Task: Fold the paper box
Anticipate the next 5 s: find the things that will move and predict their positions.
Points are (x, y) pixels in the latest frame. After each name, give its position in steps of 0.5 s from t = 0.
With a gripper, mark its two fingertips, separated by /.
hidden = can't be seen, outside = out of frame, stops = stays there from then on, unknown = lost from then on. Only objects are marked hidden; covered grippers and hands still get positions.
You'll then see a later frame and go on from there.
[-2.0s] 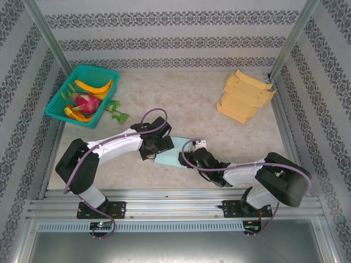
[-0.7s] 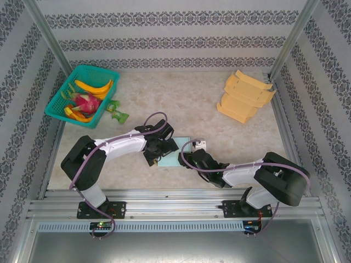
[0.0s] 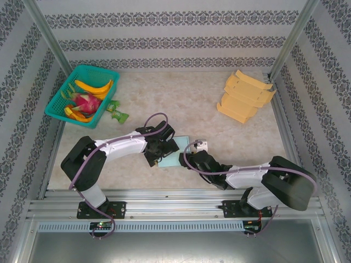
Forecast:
robot's right gripper: (182, 154)/(192, 153) (184, 157)/(194, 156) (182, 161)/(189, 160) (182, 161)/(188, 160) (182, 161)/(188, 160) (182, 161)/(188, 160) (182, 160)/(187, 159) (181, 160)/(186, 158) stops

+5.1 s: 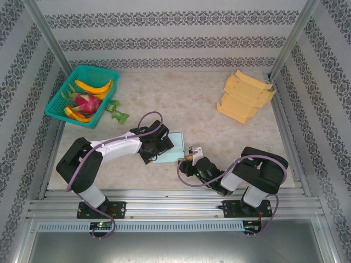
robot's left gripper: (152, 159)/(169, 149) (152, 158)/(168, 148) (152, 158)/(168, 148) (151, 158)/(168, 148) (150, 156)/(167, 146) (149, 154)/(165, 144) (151, 153)/(167, 143) (150, 149)/(167, 140) (149, 125)/(166, 120) (159, 121)/(174, 118) (163, 131)/(178, 129)
robot's right gripper: (179, 160)/(185, 158) (179, 159)/(185, 157) (181, 159)/(185, 157) (180, 157)/(185, 155) (177, 153)/(183, 150) (174, 149)/(182, 146) (181, 150)/(187, 149) (190, 151)/(190, 151) (192, 151)/(192, 151) (188, 151)/(188, 151) (186, 149)/(186, 149)

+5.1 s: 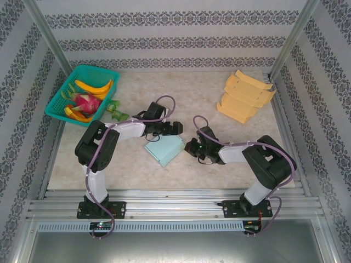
robot's left gripper: (166, 132)/(181, 131) (171, 133)/(186, 131) (168, 131)/(183, 127) (151, 136)/(167, 130) (151, 146)/(168, 142) (151, 150)/(168, 145) (150, 152)/(167, 145) (149, 150)/(166, 144) (146, 149)/(163, 143) (152, 139)/(169, 135) (160, 138)/(177, 135)
robot's right gripper: (186, 149)/(186, 149) (184, 148)/(184, 148) (189, 147)/(189, 147) (189, 158)/(189, 158) (179, 169)/(179, 169) (174, 167)/(174, 167) (169, 164)/(169, 164) (170, 164)/(170, 164) (181, 163)/(181, 163) (186, 152)/(186, 152) (178, 147)/(178, 147)

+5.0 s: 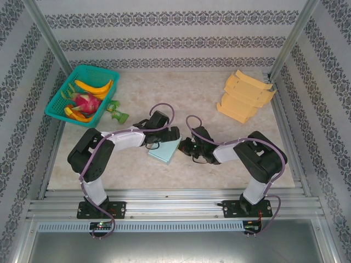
light blue paper box: (165, 147) (166, 144) (167, 143) (168, 143) (168, 143) (169, 142) (170, 133) (160, 112) (150, 108) stops
robot's left gripper: (160, 138)/(177, 135) (148, 128)/(166, 123) (136, 158)/(151, 148) (148, 163)/(162, 152) (153, 156)/(168, 146) (156, 154)/(169, 146) (155, 137)/(167, 130) (143, 114)/(155, 106) (135, 108)/(146, 101) (132, 104)/(146, 96) (128, 107)/(143, 99)
robot's right gripper: (178, 147)/(178, 147) (183, 135)/(192, 136) (178, 126)/(188, 121) (172, 128)/(180, 123) (170, 132)/(178, 128) (173, 134)/(180, 130) (178, 129)/(185, 128) (168, 110)/(174, 109) (159, 109)/(165, 108) (156, 107)/(164, 106) (180, 98)/(188, 98)

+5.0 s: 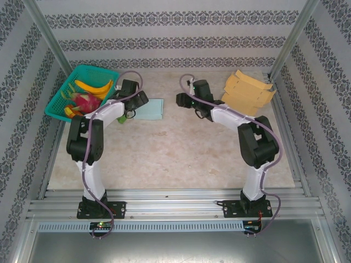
orange paper box blank: (245, 97) (245, 97) (245, 97) (245, 96) (247, 98) (233, 115) (212, 136) (211, 139) (211, 140) (209, 146) (202, 137)
robot's left gripper: (128, 107)/(143, 99) (148, 125)/(165, 122) (166, 121)/(183, 122) (165, 122)/(182, 123) (165, 122)/(181, 123) (159, 127)/(177, 127) (143, 135)/(161, 133) (163, 136)/(180, 134) (177, 133)/(193, 131) (182, 135)/(183, 135) (177, 121)/(177, 121)
robot's right gripper: (179, 98)/(188, 98) (216, 92)/(225, 93) (218, 90)/(226, 89) (224, 97)/(231, 97) (228, 99)/(228, 99) (215, 115)/(215, 115) (195, 147)/(202, 146) (207, 144)/(219, 143) (207, 145)/(218, 144) (206, 146)/(218, 145) (208, 139)/(221, 136)

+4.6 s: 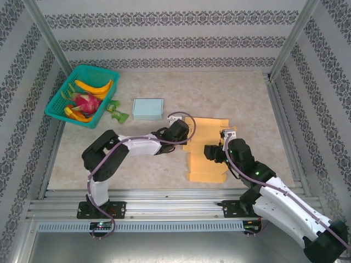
orange paper box blank: (208, 147) (201, 137) (202, 139) (202, 139) (203, 139) (203, 139) (202, 139) (201, 140) (196, 139) (192, 139) (191, 140)
robot's left gripper: (181, 134)/(182, 134) (176, 118)/(176, 118) (177, 122)/(177, 122) (176, 124)/(177, 124) (177, 122)/(178, 123) (177, 123)/(178, 123) (177, 123)/(177, 123) (176, 123)/(176, 123) (172, 120)/(172, 120) (158, 118)/(162, 118) (166, 122)/(168, 121)
robot's right gripper: (206, 146)/(219, 144) (207, 130)/(219, 125) (210, 99)/(215, 84) (210, 118)/(209, 107) (213, 119)/(213, 109) (215, 118)/(215, 112) (217, 118)/(217, 114) (216, 117)/(216, 117) (214, 116)/(214, 116) (212, 120)/(212, 120) (206, 129)/(206, 129)

